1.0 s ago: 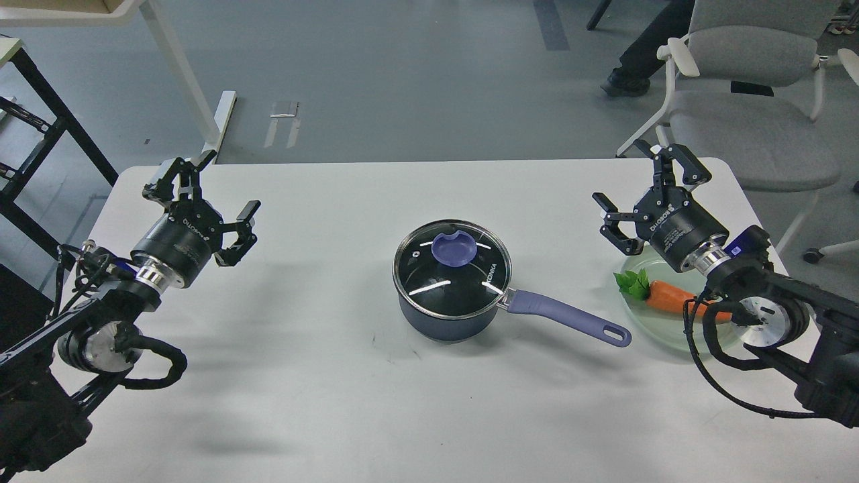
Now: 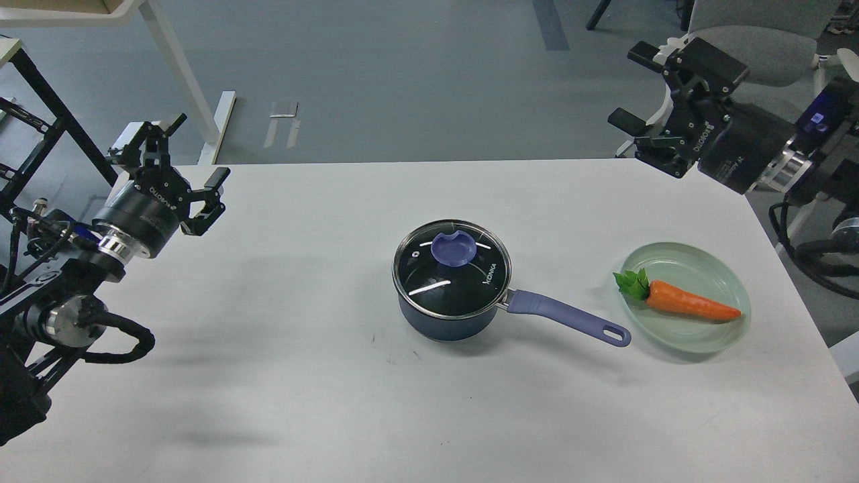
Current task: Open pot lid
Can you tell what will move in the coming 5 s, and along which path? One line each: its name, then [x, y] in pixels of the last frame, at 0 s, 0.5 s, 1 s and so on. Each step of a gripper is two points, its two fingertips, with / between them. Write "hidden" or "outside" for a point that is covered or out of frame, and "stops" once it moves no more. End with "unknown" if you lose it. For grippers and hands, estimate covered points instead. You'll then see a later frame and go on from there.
robot's left gripper: [181, 114]/[222, 164] [192, 95]/[231, 147] [199, 88]/[237, 141] [199, 86]/[238, 139] [199, 75]/[238, 129] [198, 65]/[238, 120] [325, 96]/[324, 130] [483, 255]/[460, 201] [487, 269]/[464, 219] [472, 272]/[449, 227] [481, 268]/[469, 245]
robot's right gripper: [631, 53]/[613, 114] [523, 184]/[556, 167] [558, 302]/[580, 258] [563, 330]/[581, 287] [571, 338]/[582, 310] [570, 338]/[574, 325] stops

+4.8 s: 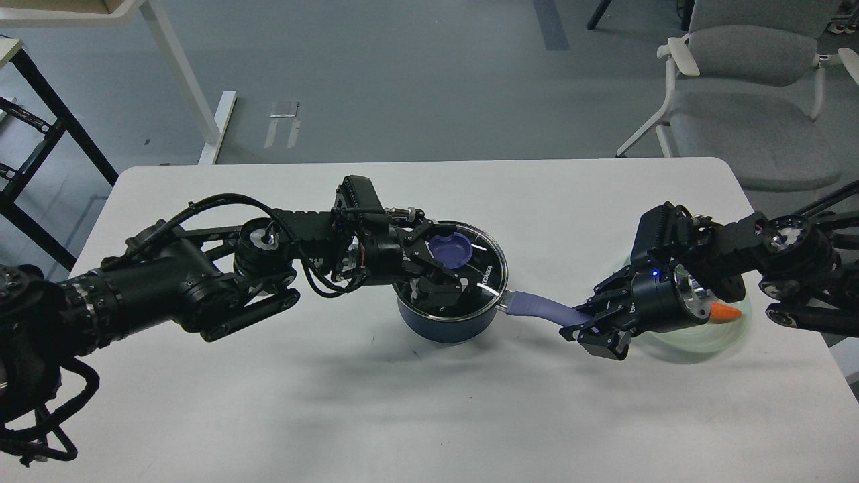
glass lid with blue knob: [448, 271] [452, 271] [390, 224] [286, 269] [263, 295] [266, 308] stops
robot's left gripper: [481, 276]/[463, 240] [485, 261]/[476, 243] [413, 208]/[402, 192] [306, 254]/[293, 238] [284, 283]/[270, 265] [286, 299]/[260, 269] [289, 288]/[254, 256] [226, 100]/[228, 145] [214, 70]/[225, 120] [220, 65]/[242, 121] [224, 75]/[252, 130]
robot's right gripper: [569, 337]/[573, 324] [569, 337]/[574, 324] [571, 340]/[576, 327] [570, 339]/[575, 326] [569, 339]/[573, 326] [568, 338]/[573, 325] [568, 339]/[573, 325] [568, 352]/[584, 310] [563, 299]/[588, 259] [584, 117]/[609, 136] [680, 56]/[647, 115]

